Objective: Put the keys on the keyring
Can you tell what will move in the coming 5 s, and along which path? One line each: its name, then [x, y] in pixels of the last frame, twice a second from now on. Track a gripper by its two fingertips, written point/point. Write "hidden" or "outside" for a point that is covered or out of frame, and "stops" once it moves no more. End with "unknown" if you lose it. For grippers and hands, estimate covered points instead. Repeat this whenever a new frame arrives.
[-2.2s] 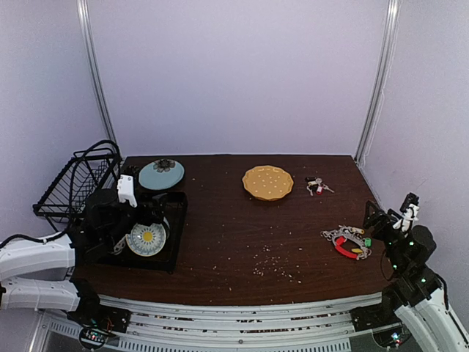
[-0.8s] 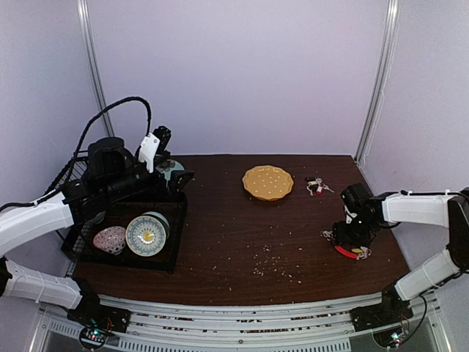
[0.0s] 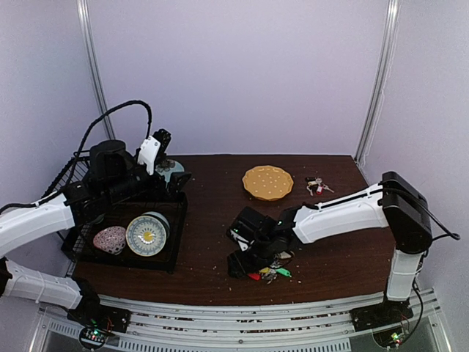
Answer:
large keyring with red grip and coloured tags: [265, 267] [254, 266] [254, 266] [254, 266] [254, 266] [254, 266] [254, 266] [254, 266] [253, 267] [251, 267] [244, 263]
key with black fob: [311, 186] [311, 186] [311, 187] [307, 201] [300, 223] hidden hidden hidden hidden hidden hidden
keys with cream and black tags: [314, 182] hidden [314, 183] [314, 198] [312, 224] stops
left gripper: [174, 197]/[191, 175] [174, 199]/[191, 177] [174, 203]/[191, 181] [174, 202]/[190, 182] [173, 200]/[188, 179] [172, 200]/[188, 179] [173, 201]/[188, 180] [174, 203]/[190, 182] [174, 204]/[190, 184] [175, 204]/[190, 185] [186, 209]/[196, 190]
right gripper: [232, 276]/[246, 274] [294, 186]/[307, 189] [308, 181]/[320, 181] [307, 200]/[318, 200] [289, 230]/[297, 232] [259, 245]/[269, 248] [252, 250]/[263, 254] [257, 253]/[266, 256] [260, 258]/[266, 259] [260, 258]/[265, 259] [251, 247]/[254, 249]

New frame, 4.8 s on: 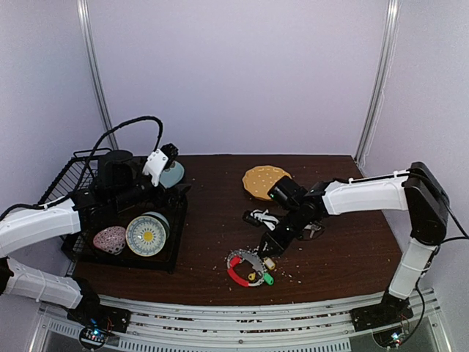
large keyring with red grip and coloured tags: [248, 268] [233, 250] [219, 249] [221, 228] [215, 211] [209, 204] [218, 207] [213, 203] hidden [227, 215] [209, 209]
left gripper: [176, 205]/[191, 186] [209, 220]/[206, 199] [210, 226]/[207, 216] [208, 229]/[207, 214] [208, 224]/[204, 205] [208, 226]/[202, 200] [219, 217]/[212, 193] [221, 213]/[213, 193] [223, 208]/[217, 195] [218, 207]/[216, 203] [197, 204]/[197, 201]
right gripper: [259, 254]/[263, 256] [233, 231]/[236, 233] [216, 224]/[218, 227] [219, 203]/[220, 206] [219, 185]/[221, 188] [216, 180]/[217, 185] [218, 185]/[219, 189] [216, 188]/[218, 193] [216, 192]/[219, 197] [229, 196]/[230, 205] [233, 210]/[230, 218]

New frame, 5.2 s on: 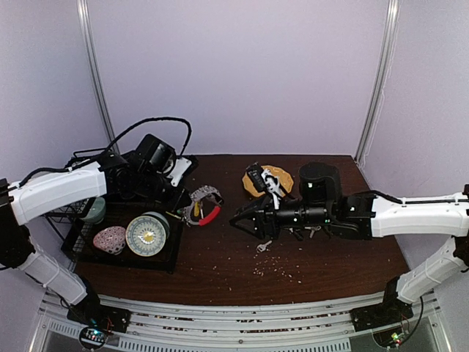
large keyring with red grip and coloured tags: [202, 206] [225, 216] [232, 232] [230, 240] [232, 246] [236, 252] [240, 259] stops
left gripper: [190, 203]/[190, 200] [213, 209]/[212, 206] [219, 223]/[219, 220] [218, 230]/[218, 228] [217, 236]/[217, 230] [215, 244]/[216, 234] [213, 252]/[214, 237] [213, 258]/[214, 240] [215, 256]/[220, 238] [220, 253]/[222, 243] [226, 248]/[226, 245]
right gripper: [234, 216]/[230, 222] [232, 218]/[231, 225] [234, 208]/[234, 213] [236, 216]/[238, 222] [239, 227]/[242, 234] [244, 234]/[246, 240] [248, 240]/[251, 245] stops

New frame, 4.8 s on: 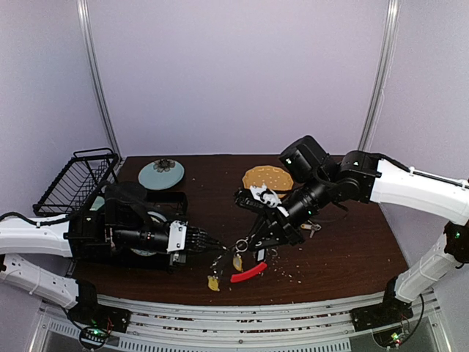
large keyring with red grip and coloured tags: [239, 263] [236, 261] [232, 259] [231, 251] [227, 235] [221, 224] [220, 224] [219, 223] [218, 222] [218, 224] [214, 255]
key with red tag: hidden hidden hidden hidden hidden hidden hidden [329, 196] [328, 197] [303, 197] [266, 229]
left gripper: [225, 249]/[225, 246] [226, 245]/[226, 242] [227, 240]/[227, 237] [229, 230]/[229, 227] [225, 214]/[225, 211] [218, 206]/[217, 203] [216, 205]/[216, 202] [215, 204]/[214, 201] [213, 203]/[212, 200] [213, 207]/[213, 204] [214, 237]/[214, 234]
right gripper: [247, 243]/[249, 249] [246, 231]/[248, 240] [246, 217]/[246, 230] [245, 208]/[244, 223] [269, 201]/[271, 215] [306, 193]/[314, 202] [320, 190]/[330, 196] [326, 190]/[336, 192] [326, 192]/[331, 193] [304, 190]/[307, 192] [262, 215]/[265, 219]

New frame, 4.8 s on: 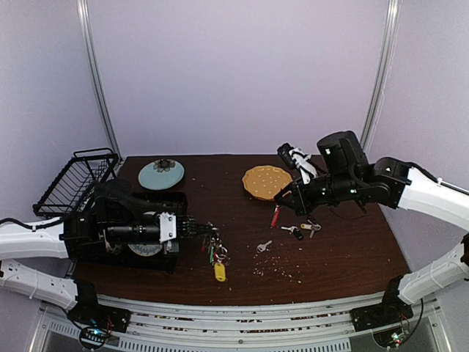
large keyring with red grip and coloured tags: [215, 251] [212, 261] [221, 252] [227, 247] [228, 245] [228, 245] [227, 246] [224, 242] [223, 237] [221, 232] [217, 220]
key with red tag: [276, 215] [250, 251] [243, 239] [236, 230] [232, 228] [230, 227] [231, 230] [230, 229] [228, 223] [224, 216] [216, 198]
left gripper: [214, 230]/[214, 227] [215, 249]/[214, 246] [220, 238]/[219, 234] [224, 229]/[223, 226] [225, 229]/[224, 225] [225, 228]/[224, 224] [224, 228]/[222, 224] [222, 226]/[220, 222] [220, 221]/[218, 217] [215, 215]/[213, 211] [210, 202]/[208, 198]
right gripper: [275, 198]/[277, 202] [242, 243]/[244, 247] [234, 228]/[236, 231] [228, 216]/[230, 219] [226, 213]/[227, 217] [226, 214]/[227, 218] [222, 215]/[223, 218] [218, 214]/[220, 217] [216, 209]/[217, 213] [210, 204]/[212, 208] [202, 210]/[204, 218]

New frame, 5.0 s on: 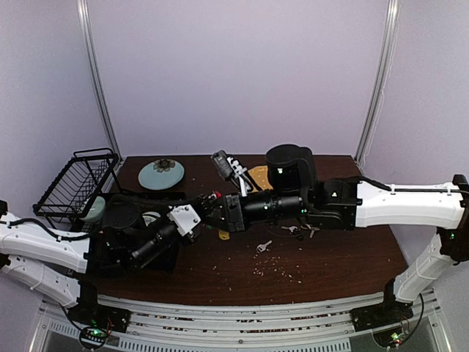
large keyring with red grip and coloured tags: [216, 219] [211, 212] [209, 217] [207, 226] [208, 233] [207, 235] [205, 238] [210, 237] [209, 238] [211, 244] [210, 249]
key with red tag: [215, 196] [212, 190] [210, 197] [208, 208] [208, 216] [208, 218] [197, 220] [197, 291] [182, 305] [176, 299] [176, 299]
left gripper: [210, 200]/[207, 197] [205, 194]/[203, 190] [201, 199]/[199, 195] [197, 207]/[195, 203] [198, 212]/[196, 209] [199, 213]/[198, 210] [197, 215]/[196, 212] [195, 219]/[194, 216] [200, 218]/[199, 215] [202, 222]/[201, 219] [202, 224]/[201, 221]
right gripper: [202, 210]/[203, 219] [206, 209]/[208, 216] [212, 202]/[212, 212] [218, 194]/[216, 209] [210, 198]/[211, 213] [207, 200]/[209, 214] [200, 202]/[202, 214] [190, 195]/[189, 212] [204, 188]/[202, 204] [207, 204]/[206, 216] [201, 215]/[203, 222]

